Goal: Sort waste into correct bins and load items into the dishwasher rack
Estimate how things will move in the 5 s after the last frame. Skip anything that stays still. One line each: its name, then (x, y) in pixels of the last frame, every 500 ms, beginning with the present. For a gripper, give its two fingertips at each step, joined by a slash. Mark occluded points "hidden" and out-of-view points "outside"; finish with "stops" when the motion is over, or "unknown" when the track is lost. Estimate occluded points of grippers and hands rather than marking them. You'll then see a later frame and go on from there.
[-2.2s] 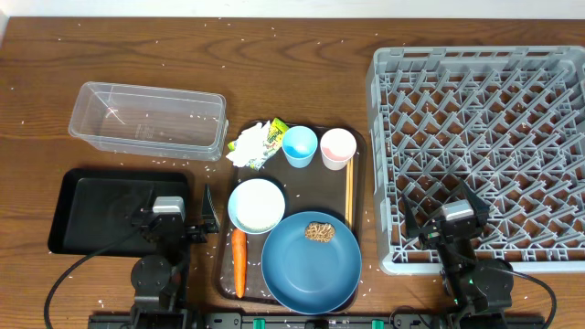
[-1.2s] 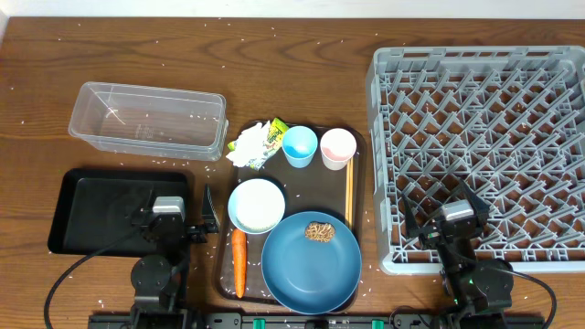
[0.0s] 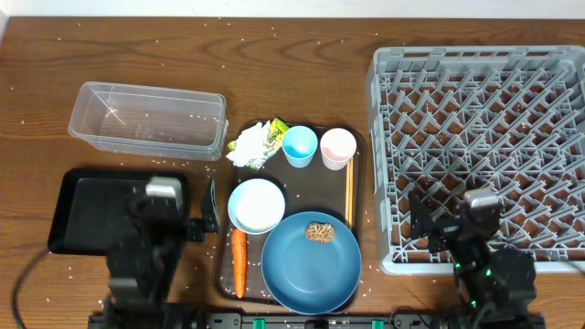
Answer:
light blue cup: (299, 146) (299, 146) (299, 145) (302, 138) (304, 131) (315, 126) (361, 127) (406, 127) (475, 137) (540, 177) (538, 207)
robot's left gripper: (158, 174)/(210, 179) (215, 120)/(261, 129) (252, 123)/(289, 128) (285, 146)/(292, 148) (276, 132)/(277, 132) (311, 121)/(311, 122) (320, 129)/(321, 130) (311, 114)/(325, 138) (300, 106)/(319, 130) (298, 105)/(318, 129) (292, 103)/(316, 126)
robot's right gripper: (412, 191)/(463, 183) (402, 151)/(449, 148) (404, 140)/(447, 153) (407, 143)/(448, 158) (402, 143)/(443, 154) (362, 142)/(369, 116) (328, 164)/(323, 133) (338, 159)/(342, 138) (473, 152)/(497, 161) (552, 191)/(568, 213) (527, 190)/(550, 227)

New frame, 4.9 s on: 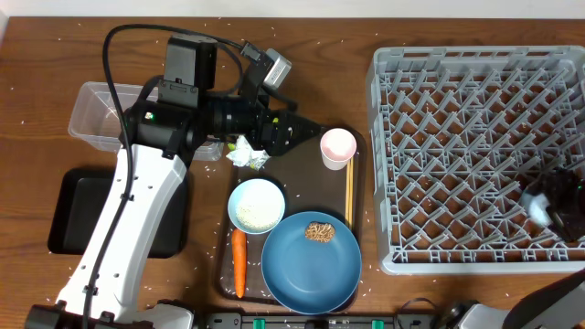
pink cup: (337, 148) (337, 148) (337, 148) (333, 149) (324, 150) (327, 152) (334, 154) (336, 154) (382, 138) (430, 123) hidden
robot's left gripper: (296, 104)/(317, 128) (294, 109)/(325, 132) (291, 106)/(322, 128) (315, 126)/(335, 138) (314, 143)/(315, 144) (329, 130)/(330, 131) (338, 139)/(338, 140) (340, 141)/(340, 142) (326, 114)/(335, 136) (295, 98)/(313, 116) (294, 101)/(313, 119)
robot's right gripper: (531, 192)/(551, 224) (542, 174)/(566, 212) (529, 153)/(553, 187) (488, 141)/(516, 166) (487, 143)/(515, 167) (423, 152)/(449, 145) (374, 170)/(382, 133) (339, 178)/(343, 145) (350, 159)/(364, 139) (510, 140)/(534, 153) outside

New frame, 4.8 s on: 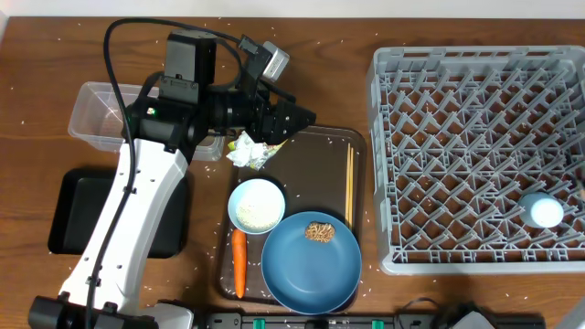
yellow-green wrapper: (267, 143) (267, 143) (267, 143) (270, 142) (272, 142) (273, 140) (265, 115) (230, 101) (210, 116) (208, 124) (207, 123)
crumpled white napkin: (248, 145) (248, 145) (248, 145) (248, 145) (248, 145) (250, 149) hidden hidden (190, 133) hidden (185, 133)
robot's left gripper: (295, 99)/(313, 117) (294, 104)/(312, 121) (293, 106)/(312, 122) (264, 129)/(289, 140) (240, 139)/(268, 146) (236, 139)/(256, 143) (245, 132)/(246, 132) (184, 113)/(185, 113) (164, 116)/(184, 115) (163, 123)/(194, 121) (210, 183)/(236, 183)
robot's right gripper: outside outside outside (561, 116)/(576, 146) (454, 121)/(487, 136) (453, 127)/(486, 142) stops

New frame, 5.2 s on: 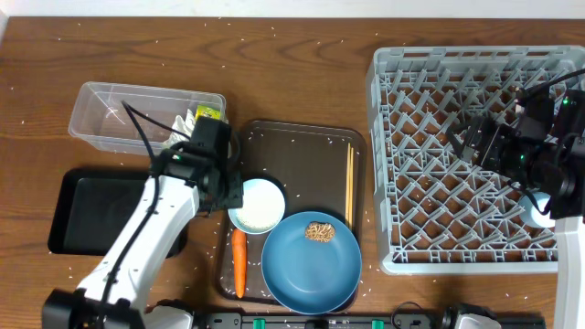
light blue bowl: (256, 206) (238, 199) (218, 192) (163, 186) hidden hidden hidden (101, 185) (101, 183) (102, 181) hidden
white rice: (258, 207) (240, 201) (220, 195) hidden hidden (147, 211) stops
robot's left gripper: (216, 197)/(236, 196) (237, 210)/(238, 210) (219, 206)/(220, 206) (109, 205)/(110, 205) (72, 202)/(73, 202) (81, 200)/(82, 200) (83, 204)/(84, 205) (83, 190)/(84, 191) (80, 186)/(81, 186) (81, 184)/(82, 184) (93, 186)/(94, 186)

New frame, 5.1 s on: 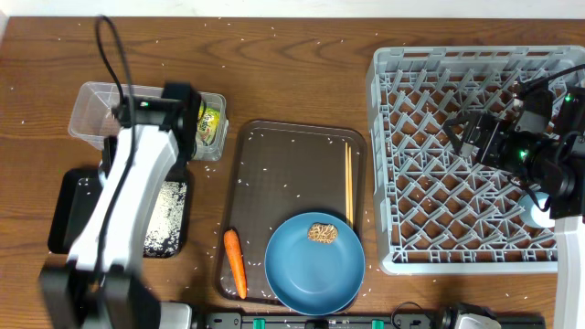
light blue bowl: hidden (250, 126) (303, 136) (322, 133) (405, 124) (494, 111) (562, 99) (526, 103) (490, 107) (487, 113) (493, 119)
robot's left gripper: (107, 167)/(108, 167) (237, 114)/(238, 115) (273, 122)/(274, 123) (280, 114)/(288, 117) (256, 104)/(306, 125) (256, 105)/(306, 126) (254, 110)/(304, 131) (253, 111)/(303, 133) (252, 115)/(302, 136) stops
robot's right gripper: (447, 125)/(484, 137) (376, 125)/(403, 117) (327, 138)/(349, 128) (341, 121)/(341, 121) (435, 123)/(435, 123) (583, 132)/(583, 132) (583, 101)/(583, 101) (540, 95)/(540, 95) (500, 90)/(500, 90) (507, 94)/(507, 94) (504, 104)/(504, 104)

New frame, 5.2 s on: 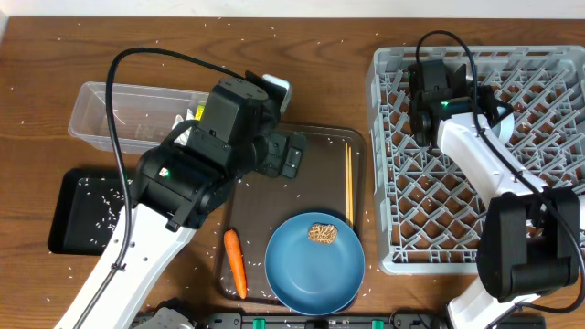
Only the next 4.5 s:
light blue bowl: (495, 122) (502, 121) (495, 124) (480, 126) (467, 127) (453, 131) (443, 141) (439, 154) (437, 159) (437, 159)
robot's left gripper: (251, 118)/(300, 140) (251, 118)/(300, 140) (251, 119)/(300, 140) (251, 119)/(300, 140) (251, 119)/(300, 140) (248, 117)/(297, 139) (233, 119)/(284, 142) (219, 151)/(269, 171) (221, 216)/(259, 222) (224, 250)/(252, 244)
robot's right gripper: (510, 109)/(510, 109) (515, 110)/(515, 110) (502, 119)/(506, 115) (479, 133)/(490, 122) (456, 136)/(469, 121) (408, 149)/(434, 130) (422, 134)/(465, 131) (412, 132)/(461, 138) (403, 137)/(447, 143) (403, 140)/(446, 146)

